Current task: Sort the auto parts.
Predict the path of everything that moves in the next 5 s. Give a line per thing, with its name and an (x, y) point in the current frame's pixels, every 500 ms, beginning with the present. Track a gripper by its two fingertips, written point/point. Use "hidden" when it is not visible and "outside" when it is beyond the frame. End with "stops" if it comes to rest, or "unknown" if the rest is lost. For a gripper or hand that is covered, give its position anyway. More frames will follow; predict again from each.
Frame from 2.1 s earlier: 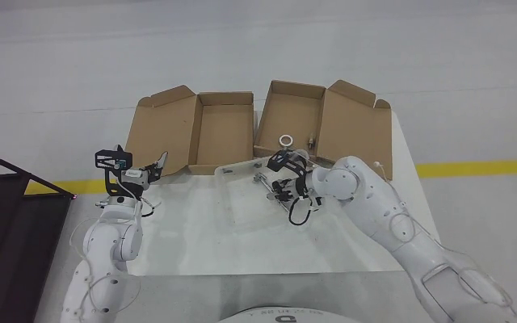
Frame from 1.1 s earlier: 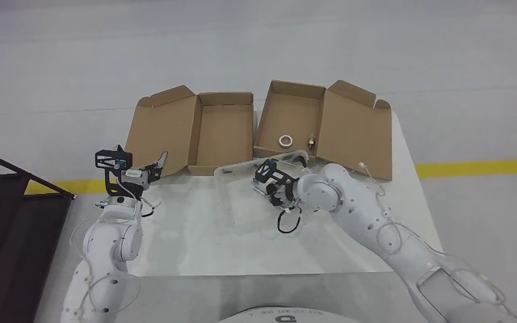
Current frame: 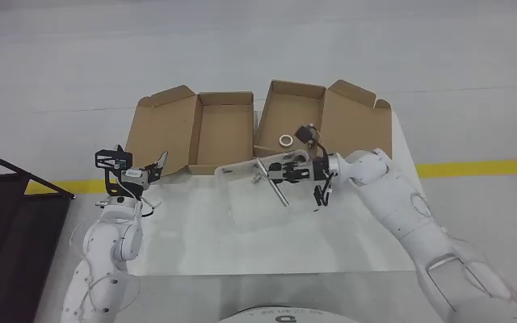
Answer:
metal rod: (272, 182) (276, 164) (292, 153) (288, 153) (270, 130) (263, 120) (260, 123) (257, 126) (256, 128) (250, 133) (238, 144)
robot's left gripper: (116, 147)/(169, 153) (116, 147)/(169, 153) (116, 147)/(169, 153) (116, 148)/(169, 153) (116, 147)/(169, 153) (116, 147)/(169, 153) (119, 143)/(173, 152) (159, 156)/(200, 178) (204, 185)/(216, 196) (226, 182)/(227, 181) (232, 176)/(231, 171)
robot's right gripper: (267, 174)/(267, 174) (273, 152)/(273, 152) (288, 140)/(288, 141) (284, 140)/(283, 141) (265, 113)/(264, 114) (266, 106)/(266, 106) (266, 106)/(265, 107) (258, 114)/(257, 115) (258, 114)/(257, 115) (254, 118)/(254, 119) (239, 132)/(238, 132)

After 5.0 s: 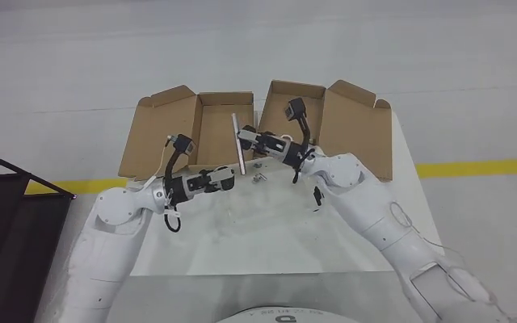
metal rod: (238, 144) (232, 149) (229, 152) (224, 149) (218, 147) (214, 144) (212, 139) (221, 129) (224, 131) (227, 135) (238, 133)
robot's left gripper: (232, 176)/(231, 171) (237, 175)/(232, 165) (239, 171)/(237, 164) (239, 166)/(238, 161) (237, 163)/(237, 163) (218, 152)/(218, 151) (210, 151)/(210, 151) (232, 140)/(232, 140) (226, 139)/(227, 139) (214, 143)/(236, 133) (207, 128)/(225, 119)
robot's right gripper: (239, 132)/(238, 132) (231, 137)/(231, 137) (229, 140)/(229, 140) (227, 140)/(227, 140) (226, 141)/(226, 141) (263, 122)/(252, 130) (296, 123)/(272, 129) stops

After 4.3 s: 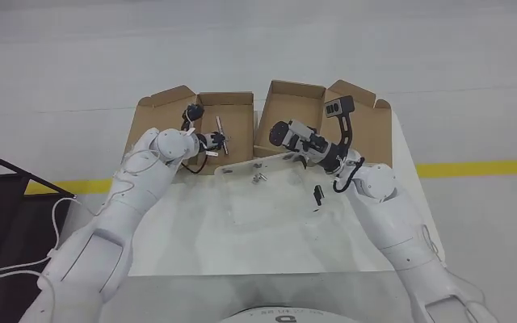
metal rod: (222, 136) (233, 134) (244, 132) stops
robot's left gripper: (220, 141)/(232, 137) (210, 128)/(233, 116) (209, 134)/(225, 127) (224, 140)/(249, 161) (233, 144)/(265, 175) (242, 159)/(269, 192) (252, 166)/(274, 199) (260, 167)/(271, 183) (259, 169)/(270, 185) (252, 163)/(264, 183) (254, 170)/(263, 187)
robot's right gripper: (296, 123)/(272, 129) (296, 123)/(272, 129) (296, 123)/(272, 129) (331, 103)/(302, 111) (368, 89)/(337, 98) stops

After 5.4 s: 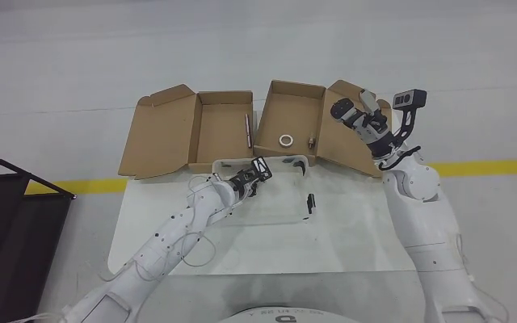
metal elbow fitting: hidden (263, 182) (253, 163) (243, 149) (225, 138) (201, 131) (197, 125) (189, 113) (202, 116) (228, 122) (227, 133)
robot's left gripper: (258, 176)/(259, 178) (261, 179)/(261, 180) (249, 161)/(250, 162) (247, 157)/(248, 158) (228, 142)/(229, 143) (199, 136)/(198, 136) (196, 128)/(195, 127) (188, 109)/(188, 109) (202, 115)/(202, 115) (226, 125)/(227, 125) (222, 131)/(223, 131)

